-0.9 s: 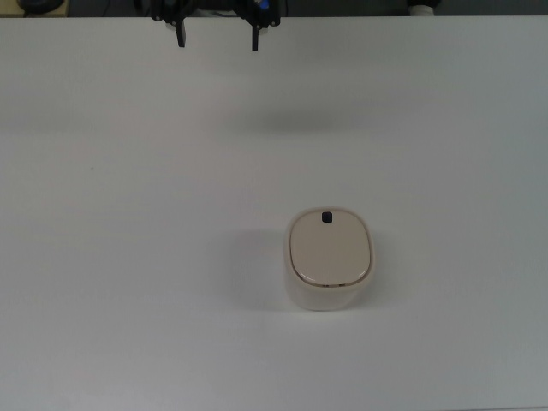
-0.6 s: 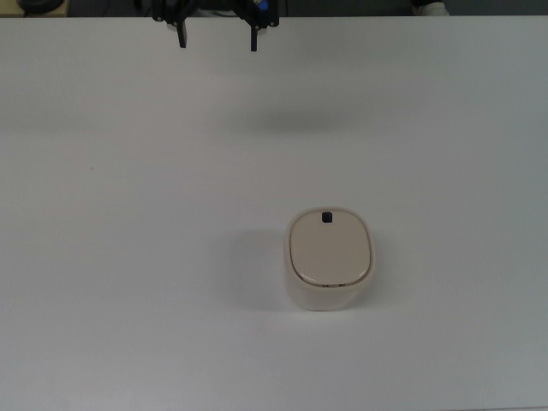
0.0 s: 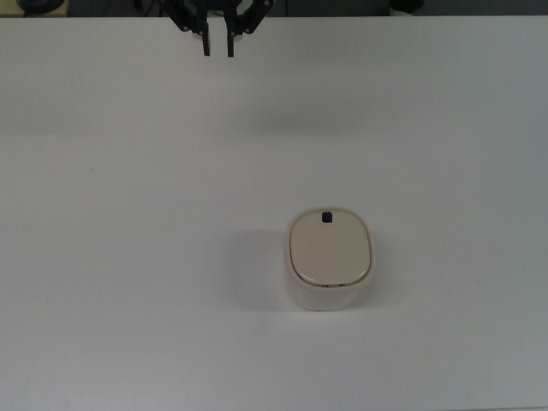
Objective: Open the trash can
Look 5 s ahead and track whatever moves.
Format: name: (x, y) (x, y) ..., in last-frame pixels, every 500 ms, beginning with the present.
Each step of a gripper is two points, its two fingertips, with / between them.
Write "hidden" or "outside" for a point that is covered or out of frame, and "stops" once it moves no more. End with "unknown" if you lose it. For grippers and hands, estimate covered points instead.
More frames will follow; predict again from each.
gripper: (208, 51)/(231, 52) (225, 57)/(225, 57) (256, 134)/(257, 134) (297, 194)/(299, 194) (321, 222)/(323, 222) (323, 234)/(325, 234) (336, 219)/(338, 218) (311, 118)/(315, 117) (247, 47)/(254, 47) (221, 43)/(229, 43) (190, 36)/(222, 37)

